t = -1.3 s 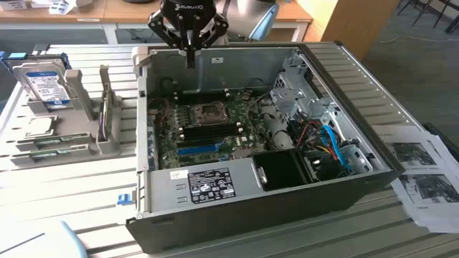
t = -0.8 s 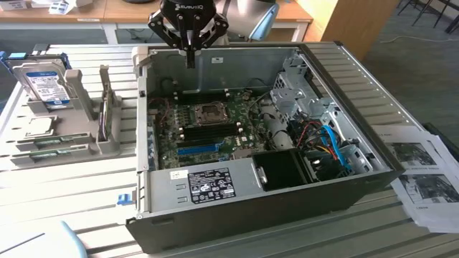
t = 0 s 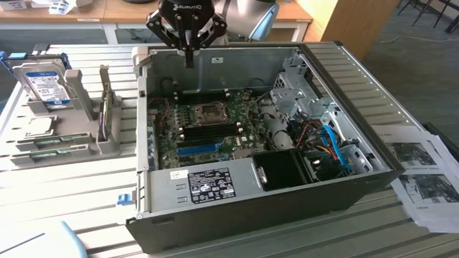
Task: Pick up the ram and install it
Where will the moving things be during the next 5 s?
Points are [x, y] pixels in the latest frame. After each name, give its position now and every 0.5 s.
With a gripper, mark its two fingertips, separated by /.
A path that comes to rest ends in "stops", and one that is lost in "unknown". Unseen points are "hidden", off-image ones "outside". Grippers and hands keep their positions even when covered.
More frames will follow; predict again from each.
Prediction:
black Robotiq gripper: [188, 68]/[192, 68] [183, 68]/[187, 68] [178, 68]/[182, 68] [173, 69]/[177, 69] [167, 69]/[172, 69] [161, 69]/[165, 69] [153, 69]/[157, 69] [146, 70]/[150, 70] [138, 70]/[142, 70] [131, 71]/[135, 70] [124, 71]/[128, 71]

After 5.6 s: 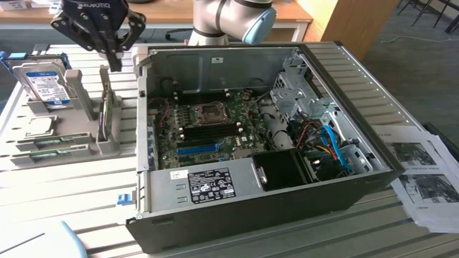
black Robotiq gripper: [114, 72]/[118, 71] [105, 72]/[109, 71] [96, 73]/[101, 72] [88, 73]/[93, 72] [79, 73]/[83, 73] [69, 74]/[73, 73] [59, 74]/[63, 73] [49, 75]/[53, 74] [38, 76]/[42, 75] [31, 76]/[35, 75] [26, 76]/[30, 76]

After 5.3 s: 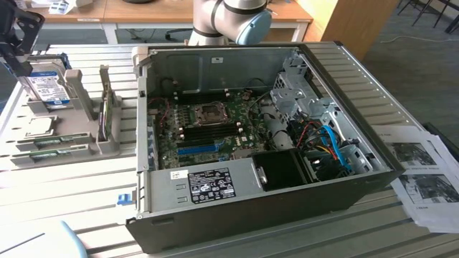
black Robotiq gripper: [23, 77]/[27, 76] [22, 77]/[27, 76] [22, 77]/[26, 76] [22, 78]/[26, 77] [23, 80]/[28, 79] [25, 83]/[29, 82] [26, 86]/[30, 86] [27, 89]/[32, 88] [29, 91]/[33, 91] [30, 94]/[35, 93] [32, 96]/[36, 95]

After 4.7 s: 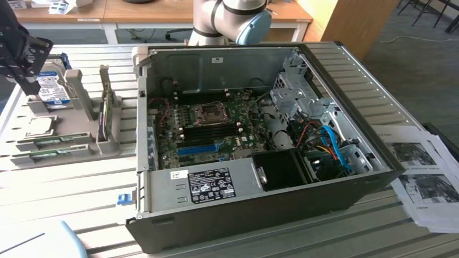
black Robotiq gripper: [31, 95]/[35, 94] [32, 97]/[36, 96] [33, 99]/[37, 98] [34, 101]/[39, 100] [35, 103]/[40, 102] [37, 105]/[41, 104] [38, 107]/[42, 106] [39, 109]/[44, 109] [41, 112]/[45, 111] [42, 115]/[47, 114] [44, 118]/[48, 117]

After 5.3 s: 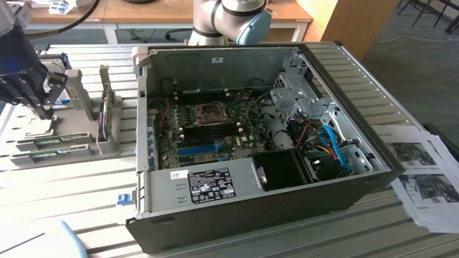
black Robotiq gripper: [44, 120]/[49, 119] [47, 123]/[51, 122] [48, 125]/[52, 125] [49, 127]/[53, 126] [49, 128]/[54, 128] [49, 130]/[54, 129] [49, 131]/[54, 130] [49, 132]/[53, 132] stops

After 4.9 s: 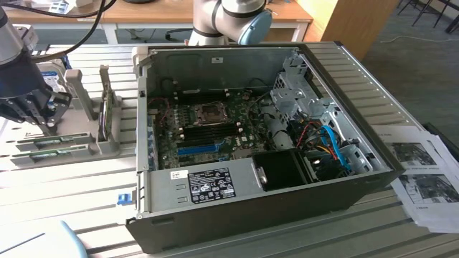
black Robotiq gripper: [48, 135]/[52, 134] [49, 136]/[54, 136] [50, 138]/[54, 137] [51, 139]/[55, 138] [50, 138]/[54, 137] [49, 136]/[53, 136] [48, 135]/[53, 134] [46, 132]/[51, 132] [44, 130]/[48, 129] [42, 126]/[46, 125] [40, 122]/[44, 121]

